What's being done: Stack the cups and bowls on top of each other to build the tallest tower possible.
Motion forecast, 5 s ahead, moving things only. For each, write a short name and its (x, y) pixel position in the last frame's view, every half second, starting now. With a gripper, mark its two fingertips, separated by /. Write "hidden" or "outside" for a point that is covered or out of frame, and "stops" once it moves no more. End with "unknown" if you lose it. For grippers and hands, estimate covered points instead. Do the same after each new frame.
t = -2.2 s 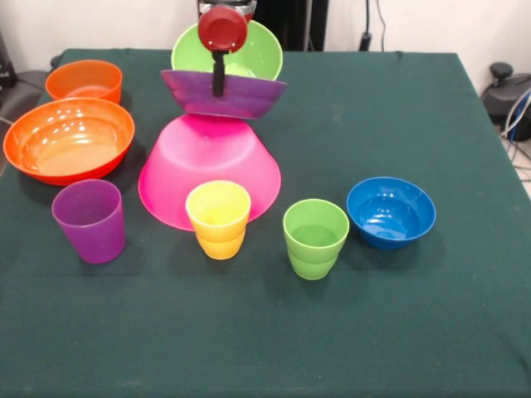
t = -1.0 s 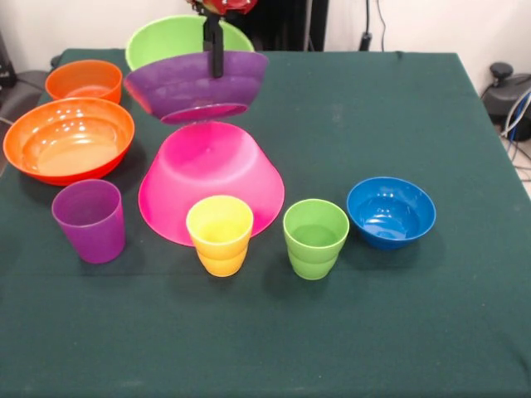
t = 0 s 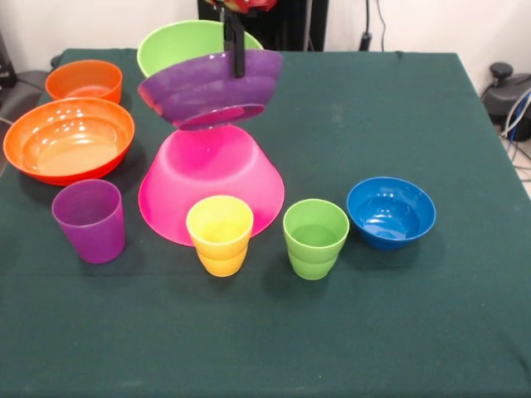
purple bowl: (211, 89) (237, 103) (243, 106) (222, 93) (202, 62) (194, 43) (181, 65) (182, 93) (192, 108) stops
green bowl: (202, 60) (226, 58) (249, 75) (231, 64) (214, 30) (209, 9) (197, 30) (197, 59) (207, 78) (210, 76) (209, 70)
large pink bowl: (211, 184) (211, 184) (209, 186) (207, 187) (207, 187) (207, 187) (207, 187) (209, 192) (212, 199) (214, 204) (214, 205)
yellow cup: (220, 235) (220, 235) (220, 236) (220, 236) (220, 236) (220, 236) (220, 236) (222, 242) (224, 251) (225, 258) (225, 260)
gripper: (231, 72)/(231, 72) (269, 104)/(269, 104) (265, 118)/(265, 118) (246, 109)/(246, 109) (224, 80)/(224, 80) (215, 52)/(215, 52) (191, 80)/(191, 80) (190, 118)/(190, 118) (202, 130)/(202, 130) (205, 129)/(205, 129) (208, 121)/(208, 121)

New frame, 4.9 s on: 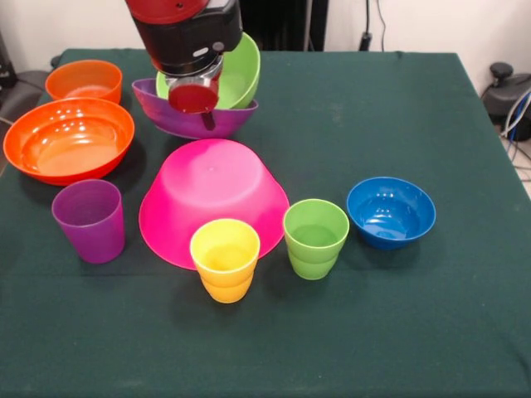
purple bowl: (194, 109) (194, 109) (189, 119) (192, 123) (198, 127) (220, 135) (242, 146) (243, 147) (227, 145) (219, 144) (213, 149)
green bowl: (209, 70) (208, 69) (197, 78) (193, 82) (197, 87) (225, 95) (257, 103) (258, 103) (243, 102) (235, 101) (227, 106)
gripper: (207, 123)/(207, 123) (209, 123)/(209, 123) (205, 137)/(205, 137) (203, 142)/(203, 142) (209, 149)/(209, 149) (227, 172)/(227, 172) (239, 183)/(239, 183) (228, 182)/(228, 182) (204, 177)/(204, 177) (195, 176)/(195, 176) (192, 192)/(192, 192)

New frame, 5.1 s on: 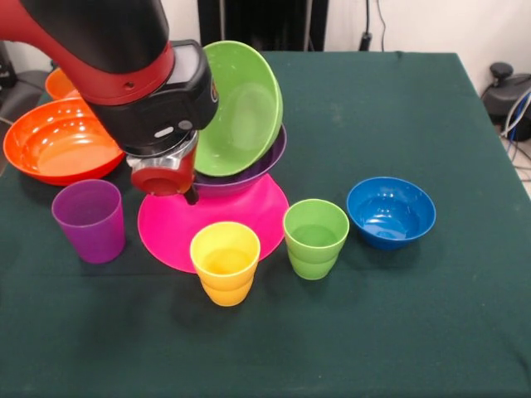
purple bowl: (212, 151) (206, 156) stops
green bowl: (225, 109) (221, 116) stops
gripper: (190, 196)/(190, 196) (178, 206)/(178, 206) (177, 206)/(177, 206) (178, 224)/(182, 194) (181, 226)/(185, 195) (174, 221)/(178, 191) (161, 212)/(167, 181) (144, 189)/(151, 157) (141, 114)/(149, 84) (173, 48)/(179, 21) (201, 46)/(205, 20)

